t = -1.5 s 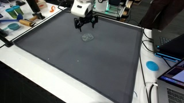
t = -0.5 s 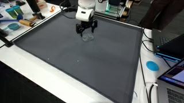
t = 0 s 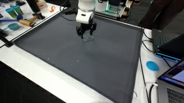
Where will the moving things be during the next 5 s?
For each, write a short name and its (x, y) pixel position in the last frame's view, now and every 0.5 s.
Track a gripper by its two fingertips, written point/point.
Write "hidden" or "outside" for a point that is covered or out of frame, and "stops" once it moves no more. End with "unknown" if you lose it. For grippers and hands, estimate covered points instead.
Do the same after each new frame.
gripper: (82, 38)/(91, 35) (85, 38)/(88, 37) (86, 37)/(86, 37) (85, 38)/(87, 37) (82, 38)/(89, 35) (82, 38)/(92, 34) (83, 34)/(94, 30) (86, 29)/(98, 27) (88, 25)/(102, 25) (90, 23)/(103, 25) (91, 24)/(104, 28)

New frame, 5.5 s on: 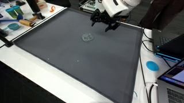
gripper: (92, 25)/(105, 31) (91, 26)/(103, 32) (86, 27)/(99, 34) (80, 27)/(94, 34) (74, 29)/(87, 35) (66, 31)/(78, 36) (65, 31)/(74, 33) (68, 31)/(77, 30) (71, 29)/(80, 26) (72, 27)/(82, 23) (74, 25)/(84, 22)

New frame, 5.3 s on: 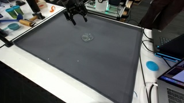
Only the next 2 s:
gripper: (76, 25)/(86, 22) (79, 24)/(90, 21) (80, 21)/(92, 20) (80, 15)/(94, 17) (81, 11)/(95, 13)

